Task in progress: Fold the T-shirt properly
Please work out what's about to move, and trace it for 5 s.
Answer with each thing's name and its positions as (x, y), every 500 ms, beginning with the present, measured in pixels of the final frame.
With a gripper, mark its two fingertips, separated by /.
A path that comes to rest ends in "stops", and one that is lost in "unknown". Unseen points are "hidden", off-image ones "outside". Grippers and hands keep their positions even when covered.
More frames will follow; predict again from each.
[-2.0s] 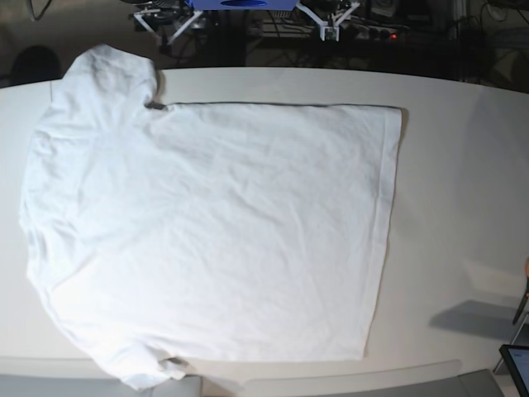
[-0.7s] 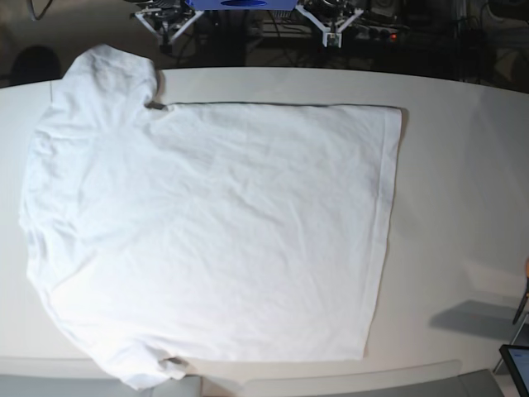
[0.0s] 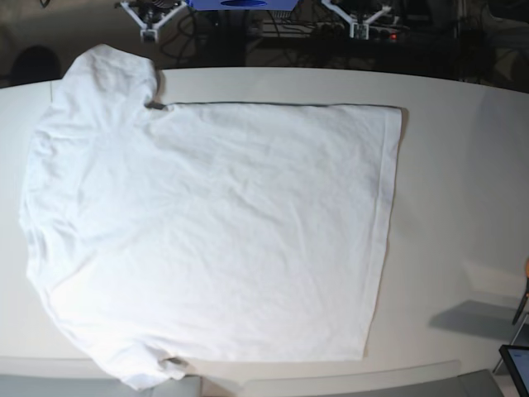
robot's left gripper: (352, 28)/(351, 28) (364, 33)/(364, 33) (373, 48)/(373, 48) (376, 81)/(376, 81) (409, 60)/(409, 60) (442, 67)/(442, 67) (438, 69)/(437, 69) (438, 74)/(437, 74) (436, 74)/(436, 74) (450, 73)/(442, 75) (412, 85)/(395, 86)
robot's right gripper: (161, 20)/(161, 20) (133, 6)/(132, 6) (57, 44)/(56, 44) (34, 88)/(33, 87) (40, 99)/(22, 91) (69, 101)/(55, 93) (78, 92)/(67, 82) (47, 98)/(36, 87) (64, 106)/(53, 95) (80, 107)/(70, 99) (82, 102)/(82, 101)

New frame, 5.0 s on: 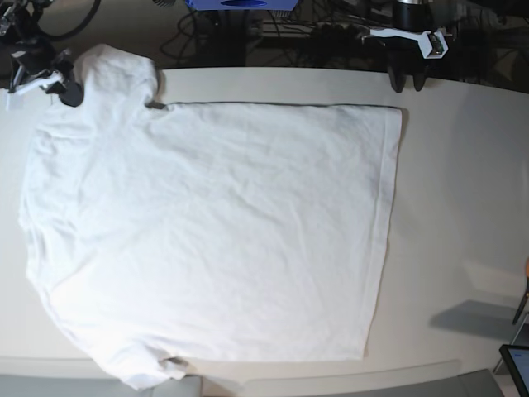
white T-shirt: (203, 222) (203, 222) (203, 222) (203, 218) (207, 223) (213, 230) (214, 239) (215, 248) (215, 256) stops
robot's left gripper: (412, 85)/(395, 86) (410, 96)/(388, 101) (383, 116)/(362, 124) (369, 112)/(368, 112) (395, 120)/(393, 120) (405, 145)/(404, 145) (404, 155)/(403, 156) (398, 170)/(397, 170) (394, 204)/(394, 204) (388, 199)/(387, 199) (383, 201)/(382, 202)
robot's right gripper: (82, 102)/(82, 101) (82, 101)/(82, 101) (82, 102)/(82, 101) (80, 100)/(79, 99) (65, 125)/(64, 125) (51, 162)/(51, 162) (55, 185)/(54, 185) (66, 213)/(65, 213) (69, 221)/(68, 221) (56, 235)/(44, 223) (56, 173)/(49, 159)

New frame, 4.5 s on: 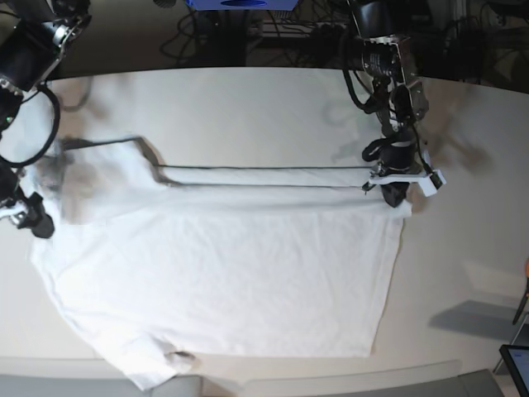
robot's left gripper: (388, 199)/(387, 199) (383, 201)/(382, 202) (383, 201)/(382, 202) (383, 201)/(382, 202) (383, 199)/(382, 199) (383, 198)/(382, 199) (387, 204)/(386, 204) (391, 196)/(390, 196) (394, 200)/(393, 201) (398, 219)/(397, 220) (408, 207)/(399, 215)
robot's right gripper: (56, 235)/(44, 223) (56, 173)/(49, 159) (90, 169)/(85, 163) (87, 189)/(86, 189) (103, 228)/(103, 228) (119, 259)/(119, 258) (141, 286)/(140, 285) (138, 294)/(138, 293) (101, 299)/(92, 288) (136, 220)/(123, 214) (155, 191)/(141, 185)

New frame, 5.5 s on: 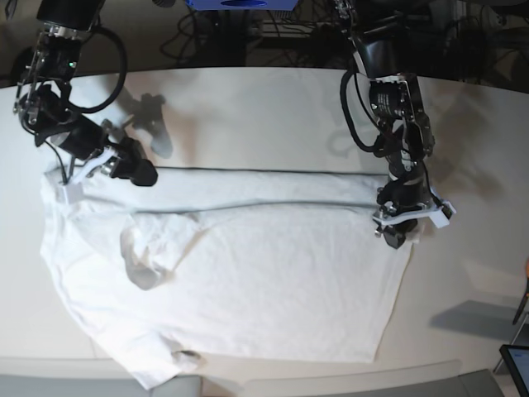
robot's left gripper: (399, 230)/(388, 244) (405, 238)/(394, 252) (423, 199)/(409, 210) (424, 158)/(424, 159) (426, 162)/(426, 162) (427, 162)/(426, 163) (428, 165)/(427, 165) (439, 161)/(439, 162) stops
robot's right gripper: (157, 180)/(144, 175) (175, 176)/(161, 172) (224, 178)/(208, 180) (263, 176)/(258, 175) (277, 188)/(277, 188) (280, 194)/(280, 194) (255, 187)/(255, 187) (263, 179)/(263, 179) (258, 188)/(257, 188) (261, 205)/(260, 205) (258, 227)/(258, 227)

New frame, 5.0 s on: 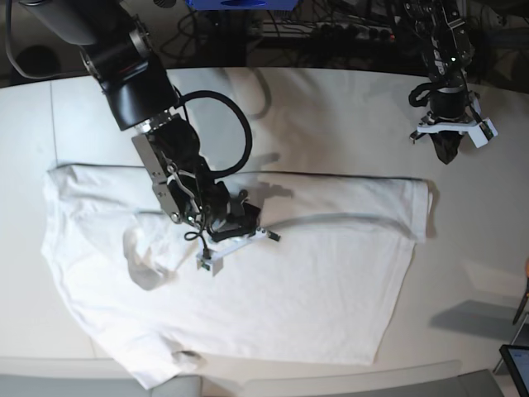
robot's left gripper: (439, 158)/(439, 158) (437, 159)/(437, 159) (428, 196)/(427, 196) (436, 206)/(409, 211) (433, 200)/(403, 205) (440, 205)/(411, 210) (442, 201)/(413, 206) (431, 219)/(431, 219) (411, 206)/(411, 206) (420, 204)/(420, 204) (426, 221)/(426, 221)
robot's right gripper: (258, 227)/(258, 227) (252, 247)/(252, 247) (158, 251)/(157, 251) (99, 202)/(99, 202) (85, 187)/(85, 187) (67, 201)/(44, 191) (77, 196)/(51, 187) (71, 201)/(70, 200) (74, 181)/(73, 181) (57, 187)/(56, 187) (76, 195)/(75, 195)

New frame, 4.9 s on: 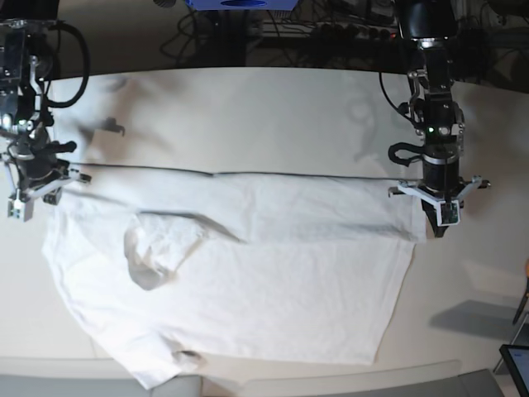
white T-shirt: (225, 265) (225, 265) (226, 266) (226, 266) (226, 267) (226, 267) (226, 267) (226, 267) (227, 267) (229, 254) (225, 234)
robot's left gripper: (435, 227)/(435, 227) (405, 204)/(405, 204) (418, 206)/(418, 206) (432, 215)/(432, 215) (415, 200)/(415, 200) (405, 191)/(405, 191) (411, 212)/(411, 212) (410, 213)/(410, 213) (408, 204)/(408, 204) (407, 185)/(407, 185) (405, 153)/(405, 153)
robot's right gripper: (63, 201)/(62, 200) (77, 185)/(76, 184) (61, 185)/(61, 184) (66, 195)/(65, 195) (77, 181)/(77, 181) (74, 181)/(73, 180) (76, 180)/(75, 180) (74, 195)/(73, 195) (92, 196)/(91, 196) (86, 183)/(85, 182) (74, 154)/(73, 154)

